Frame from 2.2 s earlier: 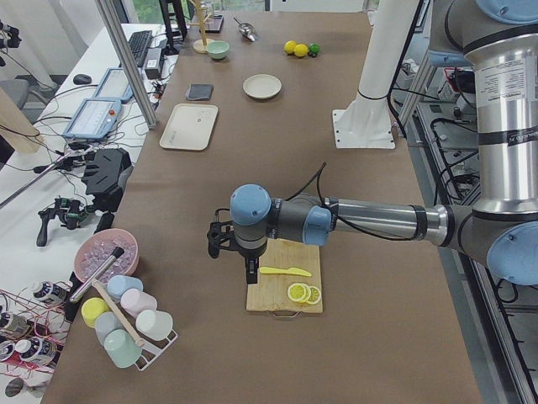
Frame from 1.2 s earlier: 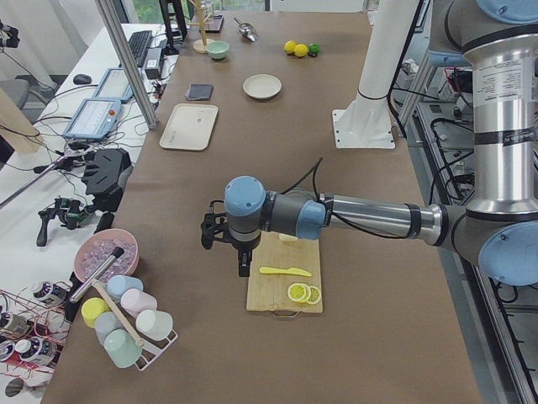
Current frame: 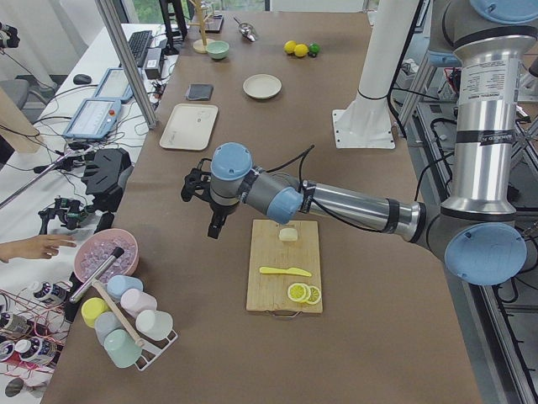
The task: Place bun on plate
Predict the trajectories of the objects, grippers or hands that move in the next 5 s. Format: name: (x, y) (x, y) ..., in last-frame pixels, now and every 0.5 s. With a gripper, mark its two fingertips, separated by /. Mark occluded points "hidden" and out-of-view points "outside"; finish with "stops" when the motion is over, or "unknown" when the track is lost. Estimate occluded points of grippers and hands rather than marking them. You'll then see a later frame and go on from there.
round cream plate: (262, 86) (262, 86) (262, 86) (262, 86) (262, 86) (262, 87) (264, 100) (266, 113) (268, 125) (269, 128) (269, 130)
robot's left gripper: (216, 233)/(227, 207) (230, 230)/(238, 205) (232, 226)/(240, 202) (232, 226)/(240, 202) (233, 226)/(240, 201) (233, 227)/(241, 202) (235, 229)/(243, 204) (235, 229)/(243, 205) (235, 229)/(243, 205) (237, 231)/(244, 207) (247, 235)/(253, 212)
robot's right gripper: outside (271, 9)/(272, 4) (268, 32)/(270, 27) (264, 57)/(265, 52) (264, 75)/(265, 71) (266, 82)/(267, 79) (267, 83)/(267, 83) (268, 101)/(268, 100) (274, 116)/(275, 115) (273, 117)/(276, 114) (262, 100)/(267, 94)

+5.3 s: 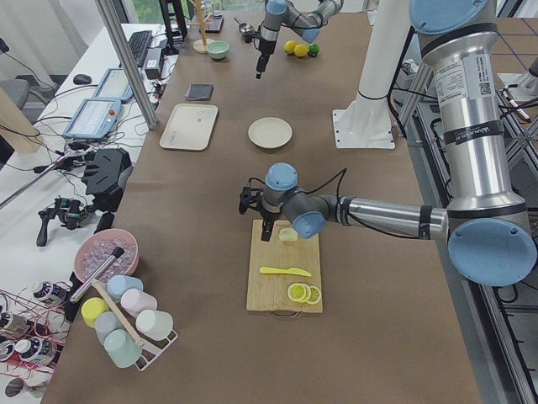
small pale bun: (288, 235) (288, 235) (288, 232) (288, 230) (275, 198) (266, 150) (267, 137) (271, 133) stops
robot's left gripper: (264, 238)/(268, 216) (280, 244)/(284, 223) (284, 244)/(288, 228) (285, 233)/(286, 229) (274, 203)/(275, 199) (263, 154)/(263, 150) (266, 133)/(266, 130) (270, 133)/(271, 128) (271, 133)/(271, 121) (261, 129)/(262, 114) (244, 139)/(248, 125)
robot's right gripper: (258, 80)/(262, 74) (254, 63)/(257, 56) (253, 61)/(256, 54) (253, 59)/(256, 52) (253, 45)/(255, 38) (263, 22)/(264, 16) (276, 10)/(276, 3) (279, 9)/(279, 2) stops

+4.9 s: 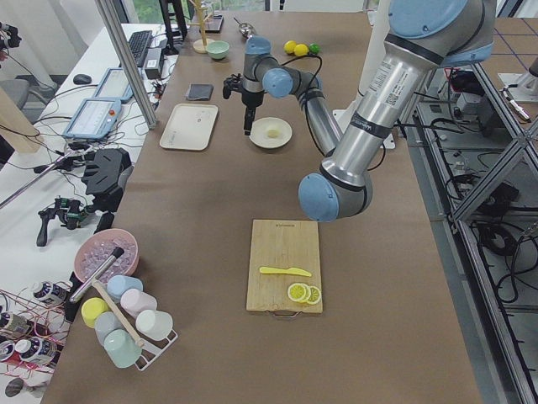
robot's left gripper: (248, 136)/(251, 121) (220, 177)/(231, 162) (212, 252)/(228, 231) (245, 301)/(256, 273) (247, 303)/(255, 273) (250, 313)/(258, 283) (249, 314)/(257, 284) (253, 302)/(258, 272) stops

